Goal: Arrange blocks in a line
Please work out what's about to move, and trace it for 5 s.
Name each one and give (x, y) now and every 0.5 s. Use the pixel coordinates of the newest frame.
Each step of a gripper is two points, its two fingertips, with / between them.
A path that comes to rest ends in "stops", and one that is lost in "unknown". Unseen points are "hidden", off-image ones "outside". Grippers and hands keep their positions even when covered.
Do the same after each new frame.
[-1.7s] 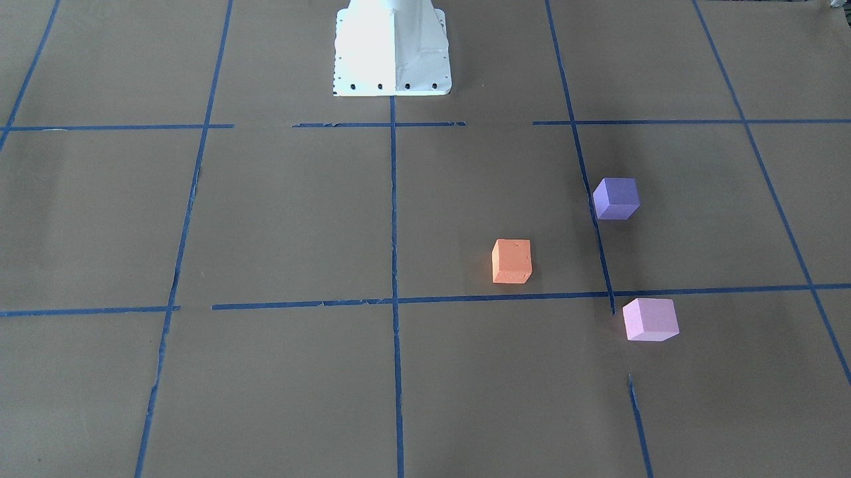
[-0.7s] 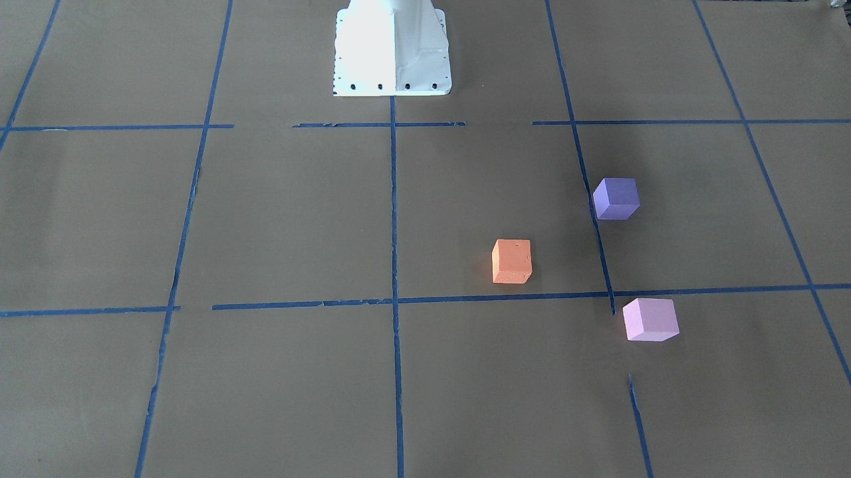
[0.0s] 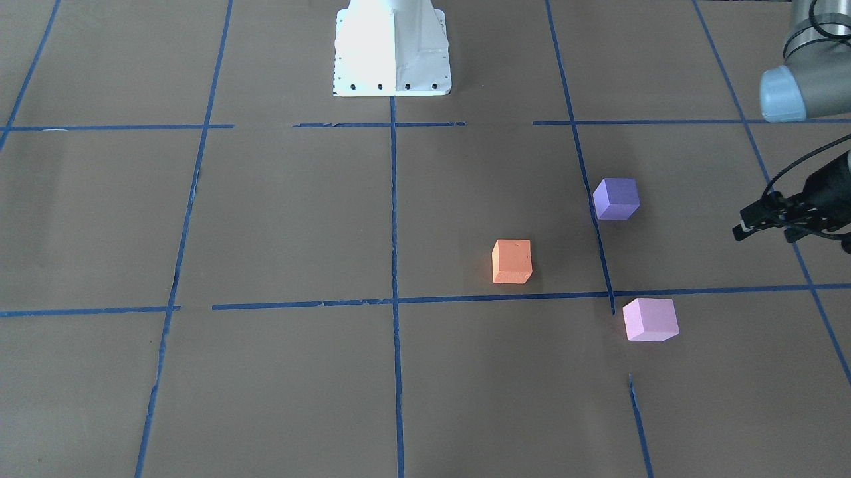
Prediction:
orange block: (512, 262) (512, 262) (512, 262) (512, 262) (512, 262) (512, 262) (512, 262) (512, 262) (512, 262) (512, 262) (545, 260)
robot's left gripper: (785, 239)/(737, 236) (650, 244)/(603, 237) (579, 243)/(533, 234) (557, 247)/(511, 240) (526, 237)/(480, 230) (531, 240)/(483, 230) (538, 248)/(490, 239) (537, 258)/(489, 251) (535, 265)/(489, 259) (529, 266)/(490, 261) (529, 265)/(502, 262)

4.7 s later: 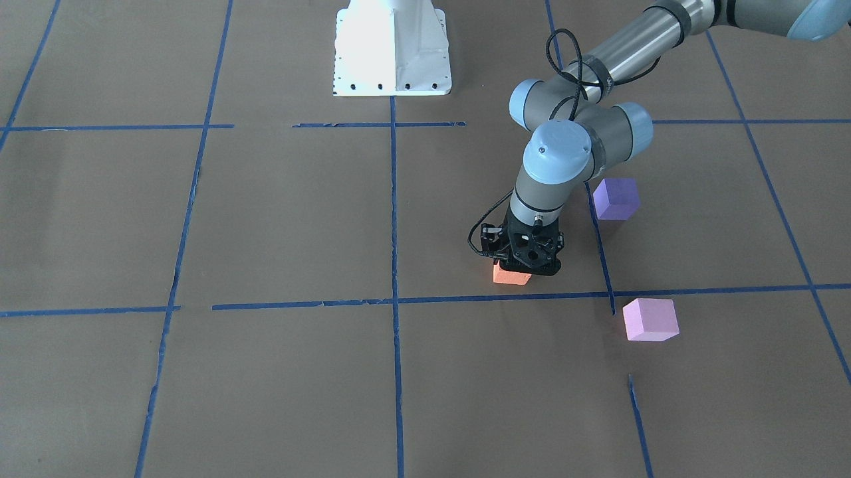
orange block: (512, 262) (562, 259) (612, 257) (658, 255) (650, 257) (642, 259) (638, 260) stops
robot's left gripper: (524, 267)/(494, 263) (542, 262)/(514, 258) (620, 258)/(592, 258) (665, 255)/(639, 256) (667, 262)/(641, 264) (651, 263)/(625, 263) (646, 261)/(620, 262) (644, 260)/(618, 261) (646, 260)/(617, 260) (650, 259)/(614, 260) (659, 256)/(613, 255)

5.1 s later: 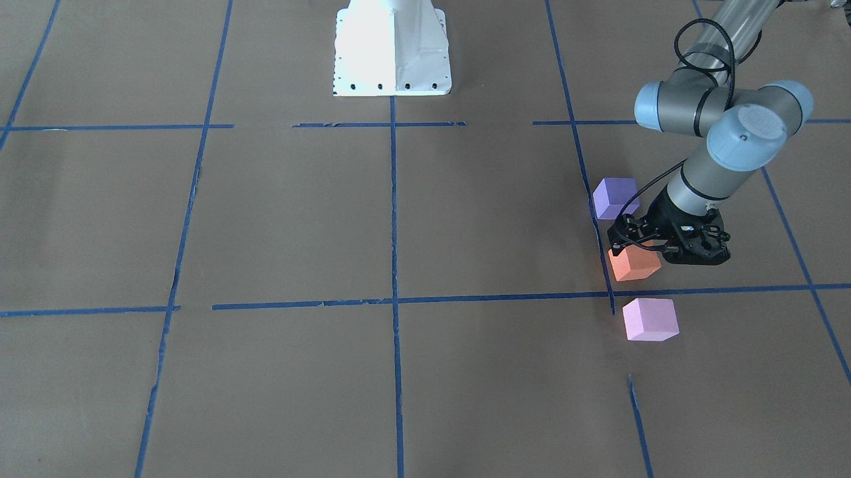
robot's left gripper: (661, 256)/(615, 254) (704, 239)/(653, 238) (744, 236)/(689, 234) outside/(793, 239) outside outside outside outside outside stops

